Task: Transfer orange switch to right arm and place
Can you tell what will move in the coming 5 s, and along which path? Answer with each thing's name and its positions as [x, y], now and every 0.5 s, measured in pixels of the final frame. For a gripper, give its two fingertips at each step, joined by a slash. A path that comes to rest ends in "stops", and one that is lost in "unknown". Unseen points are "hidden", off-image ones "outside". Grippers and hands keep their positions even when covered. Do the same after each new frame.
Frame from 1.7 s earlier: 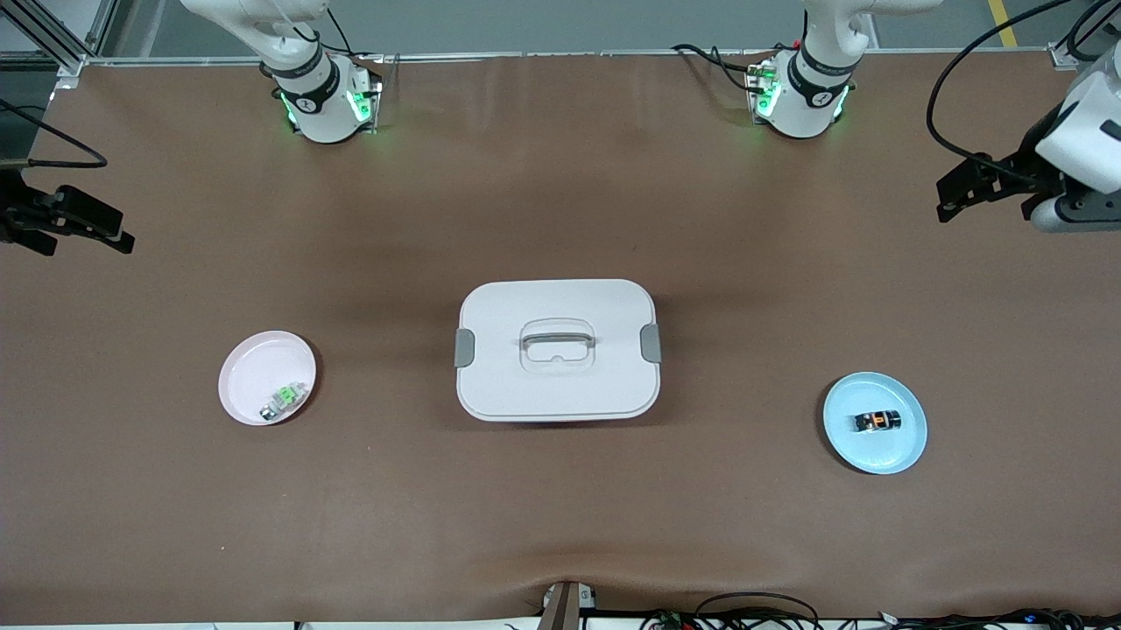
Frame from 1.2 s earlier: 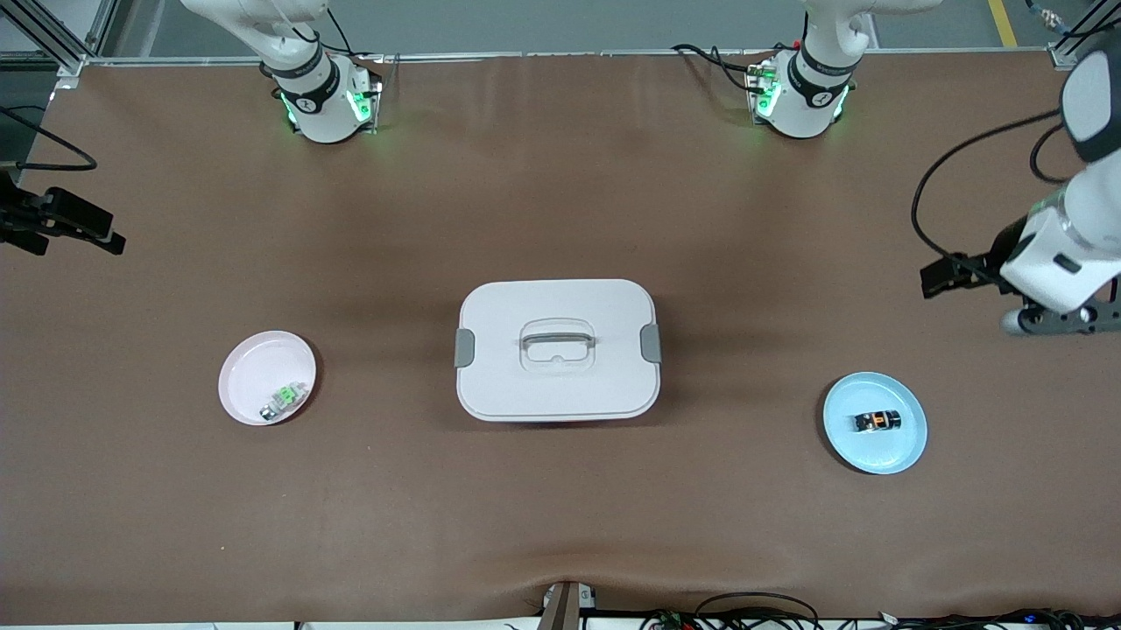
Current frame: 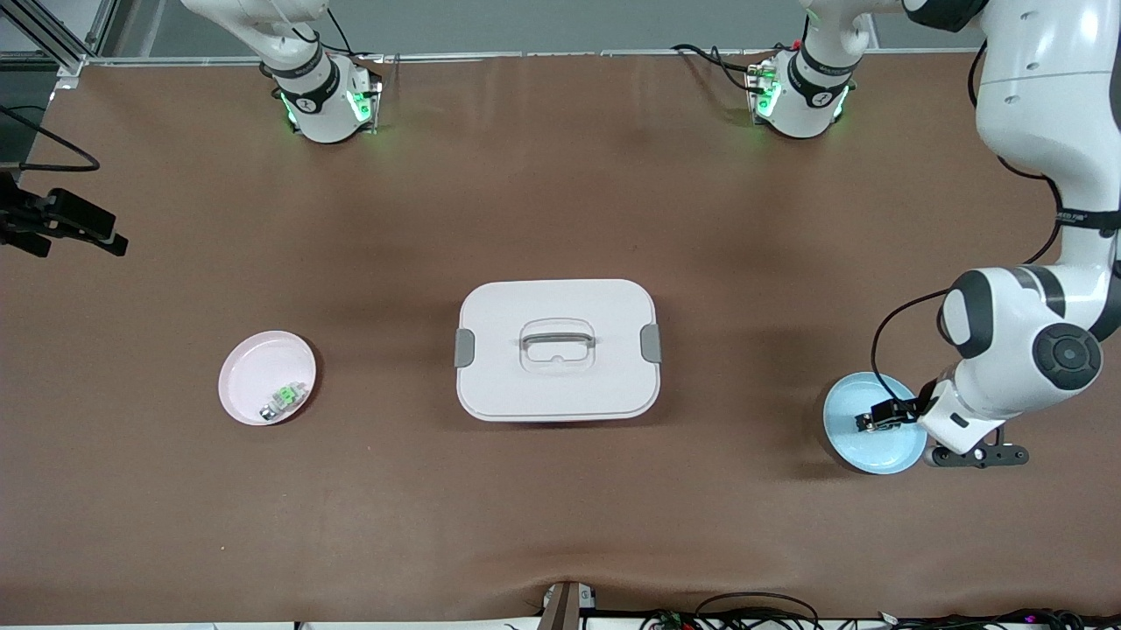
orange and black switch: [878, 420] [878, 420] [878, 420] [878, 420] [878, 420] [878, 420] [880, 421] [870, 417] [810, 403] [719, 381] [634, 358]
robot's left gripper: [882, 420]/[934, 419] [864, 428]/[912, 424] [859, 428]/[907, 424] [859, 425]/[906, 421] [856, 421]/[901, 418] [859, 420]/[893, 417] [864, 425]/[899, 422] [856, 422]/[893, 418] [798, 409]/[834, 400] [704, 394]/[736, 376] [617, 363]/[647, 339]
robot's right gripper: [51, 249]/[122, 248] [44, 255]/[116, 254] [48, 257]/[122, 255] [48, 258]/[122, 256] [49, 258]/[122, 256] [49, 258]/[123, 256] [49, 258]/[123, 256] [49, 258]/[123, 256] [41, 264]/[115, 262] [36, 263]/[110, 263] [57, 281]/[126, 281]

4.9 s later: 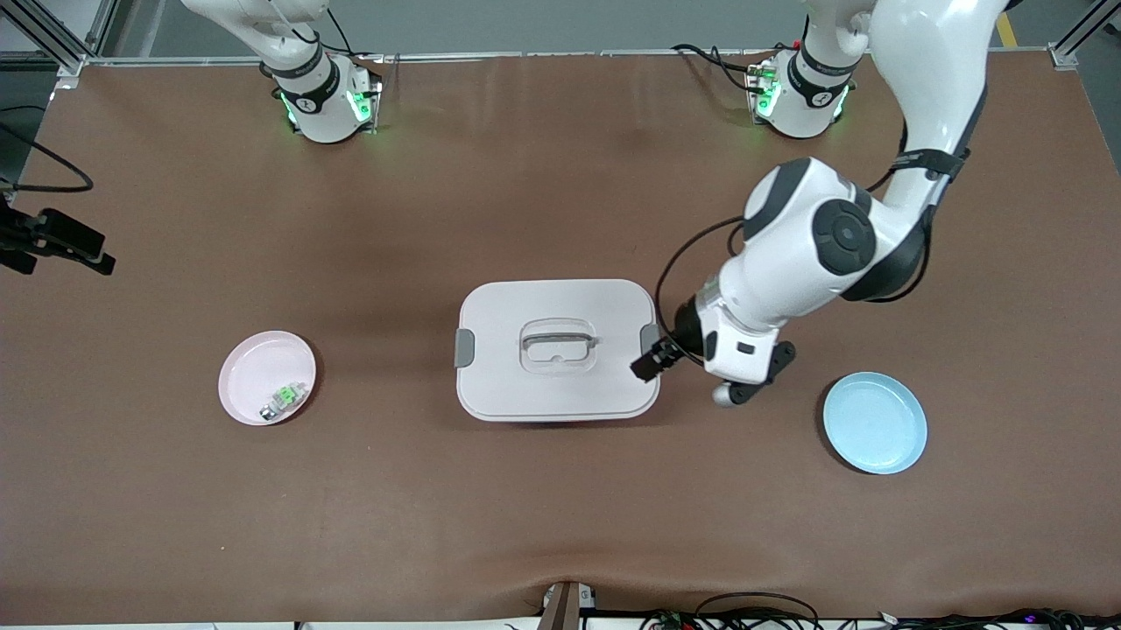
orange and black switch: [652, 364] [591, 343] [547, 324] [526, 308] [505, 292] stops
robot's left gripper: [635, 370]/[665, 347] [574, 349]/[602, 323] [530, 331]/[554, 301] [509, 315]/[530, 282] [489, 300]/[506, 264] stops
robot's right gripper: [37, 268]/[110, 269] [74, 296]/[141, 296] [100, 315]/[163, 315] [129, 323]/[186, 322] [223, 335]/[256, 335] [293, 291]/[319, 284] [393, 266]/[419, 250] [428, 281]/[458, 263] [452, 288]/[484, 272] [474, 286]/[507, 269] [483, 293]/[515, 278]

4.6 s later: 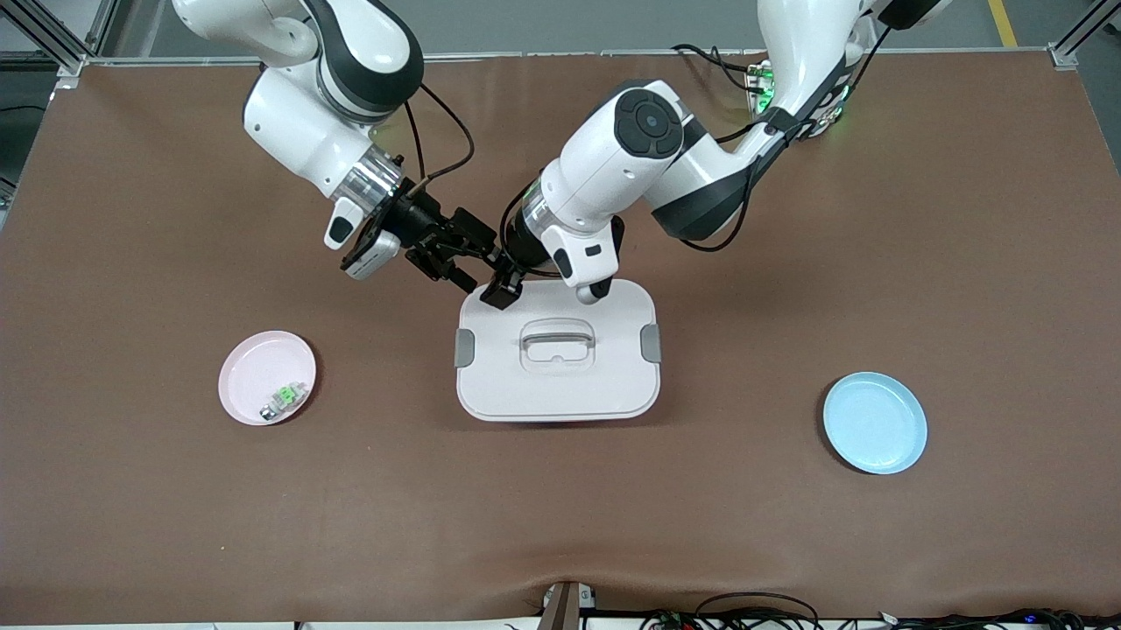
orange and black switch: [501, 290] [503, 292] [503, 292] [502, 296] [502, 300] [501, 304] [440, 316] [355, 332] [291, 344] [258, 352] [237, 360]
robot's left gripper: [486, 298]/[500, 261] [488, 301]/[502, 263] [489, 301]/[502, 264] [489, 302]/[502, 265] [488, 308]/[506, 258] [545, 347]/[554, 291] [661, 389]/[675, 333] [830, 414]/[855, 363] [942, 408]/[989, 373] [987, 376]/[1051, 354] [1003, 321]/[1083, 313]
robot's right gripper: [475, 288]/[508, 272] [484, 294]/[516, 279] [506, 294]/[521, 287] [506, 295]/[522, 288] [507, 297]/[523, 290] [504, 306]/[523, 295] [439, 323]/[458, 308] [352, 339]/[368, 320] [280, 355]/[293, 333] [256, 363]/[266, 342] [233, 372]/[242, 353]

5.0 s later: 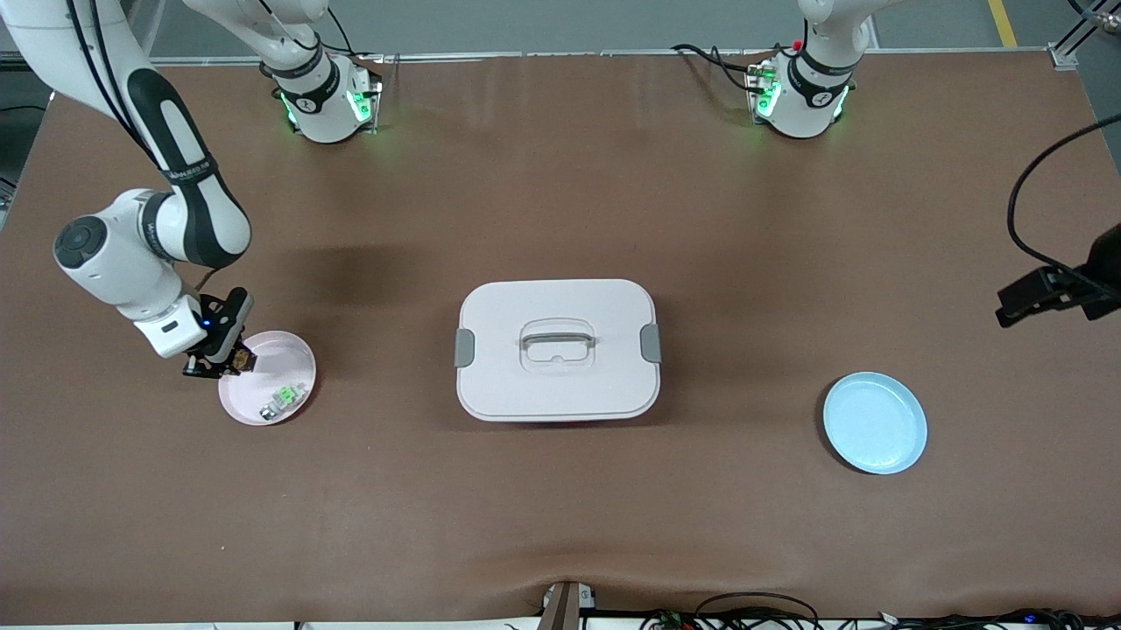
orange and black switch: [236, 360] [246, 363] [256, 364] [266, 364] stops
robot's left gripper: [1003, 320]/[1083, 313] [950, 249]/[1026, 248] [929, 225]/[1003, 226] [943, 211]/[1019, 212] [956, 200]/[1035, 200] [960, 193]/[1041, 192] [951, 197]/[1030, 197] stops
robot's right gripper: [233, 372]/[242, 353] [246, 375]/[255, 357] [253, 376]/[261, 357] [265, 375]/[274, 357] [262, 378]/[275, 353] [258, 385]/[276, 343] [250, 387]/[270, 343] [210, 388]/[240, 342] [182, 379]/[232, 346] [123, 367]/[184, 355] [68, 352]/[132, 354]

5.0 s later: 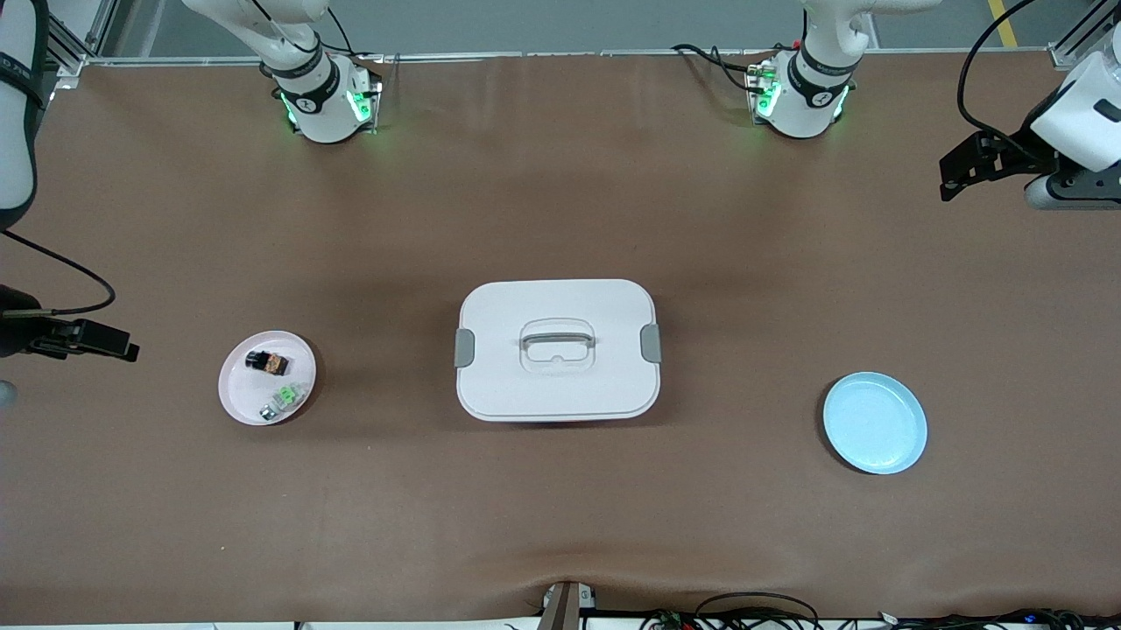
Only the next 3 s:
robot's right gripper: [68, 352]/[132, 354] [34, 313]/[103, 316] [41, 281]/[110, 283] [15, 275]/[79, 282] [42, 274]/[110, 277] [58, 267]/[128, 270] [58, 256]/[126, 259]

